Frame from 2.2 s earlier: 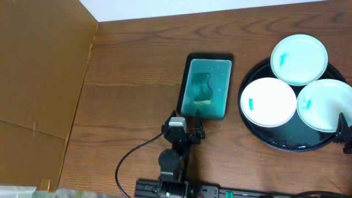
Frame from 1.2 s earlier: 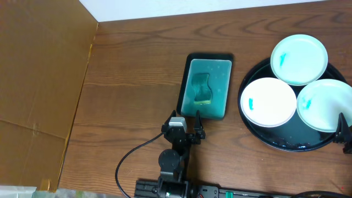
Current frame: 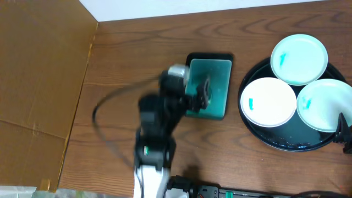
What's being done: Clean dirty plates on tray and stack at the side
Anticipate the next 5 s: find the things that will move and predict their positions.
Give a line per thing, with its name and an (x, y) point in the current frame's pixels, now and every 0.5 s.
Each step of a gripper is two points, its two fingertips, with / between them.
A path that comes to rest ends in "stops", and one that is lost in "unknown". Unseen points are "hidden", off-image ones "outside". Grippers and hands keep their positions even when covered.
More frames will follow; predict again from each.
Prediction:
green and yellow sponge: (202, 89) (202, 89) (202, 89) (202, 89) (202, 88) (204, 86) (204, 83) (201, 76) (201, 79) (210, 81) (227, 82)
left gripper: (184, 76)/(208, 79) (189, 74)/(214, 77) (191, 80)/(218, 82) (192, 86)/(216, 88) (193, 90)/(212, 91) (197, 86)/(211, 87) (200, 82)/(211, 83) (196, 75)/(207, 75) (196, 77)/(207, 78) (205, 78)/(216, 81) (222, 80)/(232, 83)

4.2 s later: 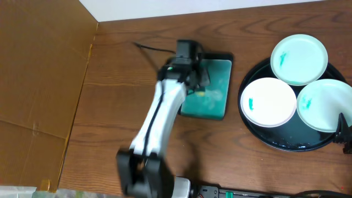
green and yellow sponge: (200, 80) (217, 81) (234, 83) (250, 87) (264, 95) (270, 98) stops
left gripper: (195, 78)/(206, 79) (212, 79)/(223, 82) (228, 81)/(239, 84) (243, 83)/(255, 87) (254, 86)/(272, 91) (223, 67)/(246, 74) (197, 66)/(220, 73) (190, 70)/(212, 77) stops
right gripper: (342, 113)/(351, 114) (342, 113)/(351, 114) (342, 113)/(351, 114) (342, 113)/(351, 114) (342, 113)/(351, 114) (342, 113)/(351, 114) (344, 112)/(351, 113) (348, 111)/(351, 113) (338, 94)/(332, 82) (310, 84)/(301, 64) (288, 93)/(285, 79)

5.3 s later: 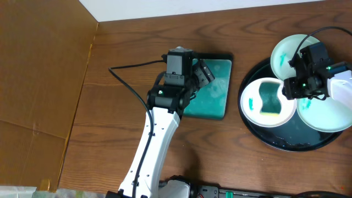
green and yellow sponge: (270, 98) (270, 98) (270, 98) (270, 98) (270, 98) (270, 98) (270, 98) (269, 98) (268, 98) (267, 99) (257, 95)
left gripper: (190, 71)/(213, 78) (193, 74)/(216, 80) (210, 81)/(233, 88) (253, 89)/(273, 96) (259, 97)/(280, 103) (261, 99)/(280, 104) (263, 99)/(277, 104) (262, 98)/(276, 103) (262, 97)/(275, 102) (261, 98)/(273, 102) (251, 95)/(262, 98)
right gripper: (287, 98)/(285, 84) (286, 100)/(284, 92) (291, 97)/(289, 92) stops

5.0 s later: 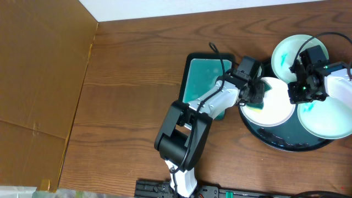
green and yellow sponge: (257, 95) (256, 96) (258, 96) (254, 92) (245, 80) (247, 80) (251, 83) (255, 85) (261, 95) (256, 95) (244, 79)
mint green plate: (300, 60) (300, 60) (301, 60) (301, 60) (303, 60) (305, 61) stops
mint green plate: (327, 112) (327, 112) (327, 112) (327, 113) (325, 115) (324, 116) stops
left gripper: (251, 95)/(262, 98) (250, 96)/(261, 100) (251, 94)/(262, 98) (248, 91)/(259, 95) (240, 81)/(250, 85) (241, 81)/(252, 85) (245, 83)/(256, 87) (249, 86)/(260, 90) (253, 93)/(264, 98) (249, 95)/(259, 99) (238, 82)/(248, 85)

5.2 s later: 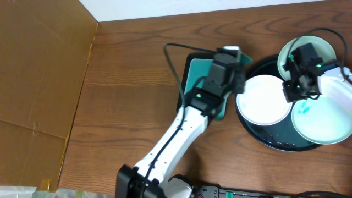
green and yellow sponge: (239, 69) (197, 76) (182, 78) (181, 80) (181, 81) (181, 81) (183, 81) (185, 81) (186, 81) stops
white plate: (265, 100) (267, 90) (274, 68) (274, 70) (275, 70) (295, 61) (338, 56) hidden hidden hidden hidden
left gripper: (233, 73)/(244, 77) (194, 78)/(204, 80) (178, 81)/(188, 83) (177, 83)/(188, 85) (177, 84)/(188, 85) (177, 84)/(188, 85) (179, 84)/(189, 85) (181, 84)/(191, 86) (181, 83)/(192, 85) stops
right gripper: (286, 96)/(284, 91) (281, 90)/(278, 86) (279, 71)/(278, 67) (275, 70)/(274, 66) (283, 69)/(281, 64) (319, 57)/(317, 52) outside outside outside (335, 59)/(334, 49) (328, 64)/(327, 54)

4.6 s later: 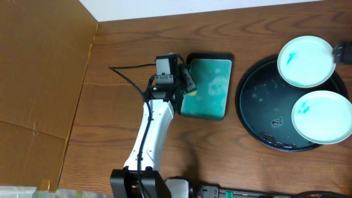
green and yellow sponge: (188, 80) (188, 80) (188, 80) (189, 78) (200, 78) (205, 81) (205, 82) (206, 78) (230, 76) (256, 75) (262, 83)
mint green plate: (307, 62) (307, 62) (304, 62) (293, 70) (277, 80) (275, 88) (275, 92) (274, 93) (272, 91) (272, 89) (269, 90)
left gripper: (183, 83)/(194, 84) (183, 83)/(194, 84) (183, 83)/(194, 84) (185, 81)/(195, 83) (195, 80)/(206, 82) (200, 82)/(210, 84) (200, 83)/(211, 85) (201, 80)/(211, 81) (224, 78)/(234, 81) (248, 79)/(259, 83) (256, 86)/(267, 90)
right gripper: (335, 59)/(334, 49) (326, 65)/(326, 55) (326, 63)/(326, 58) (318, 68)/(317, 64) (302, 75)/(302, 71) (299, 82)/(299, 77) (299, 84)/(299, 80) (298, 86)/(297, 81) (296, 83)/(295, 79) (293, 86)/(292, 81) (291, 87)/(290, 83)

